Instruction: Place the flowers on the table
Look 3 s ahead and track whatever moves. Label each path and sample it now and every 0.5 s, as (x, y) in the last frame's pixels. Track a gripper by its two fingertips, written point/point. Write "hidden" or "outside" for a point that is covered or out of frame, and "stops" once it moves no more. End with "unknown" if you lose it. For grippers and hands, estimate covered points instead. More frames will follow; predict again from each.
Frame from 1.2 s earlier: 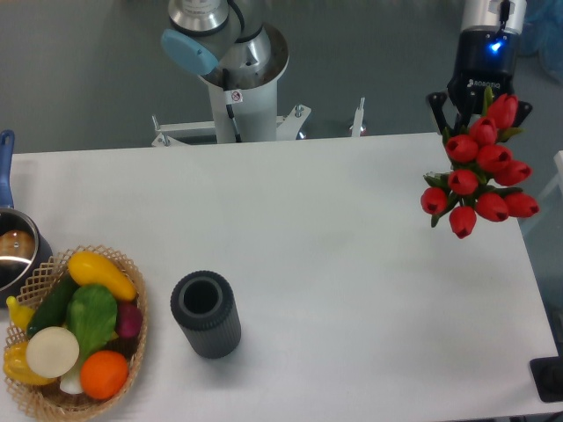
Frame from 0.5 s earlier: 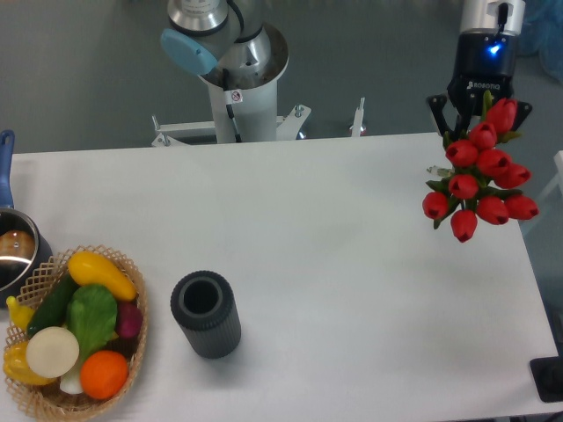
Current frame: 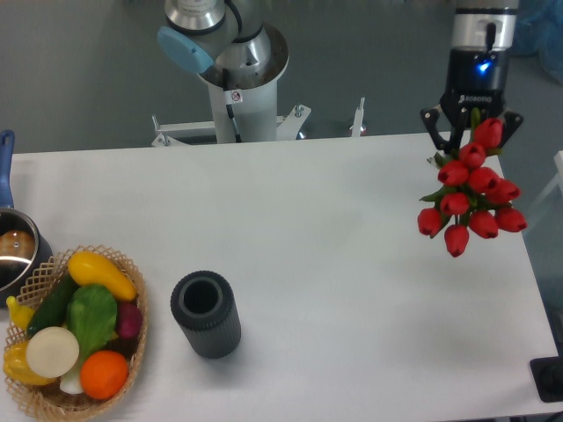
red tulip bouquet: (470, 190) (419, 232) (380, 249) (360, 251) (347, 252) (342, 256) (342, 258)
gripper: (475, 176)/(455, 175) (435, 209)/(417, 207) (390, 229)/(374, 225) (371, 233)/(356, 228) (360, 236)/(346, 231) (357, 241)/(343, 236) (371, 244)/(339, 232)

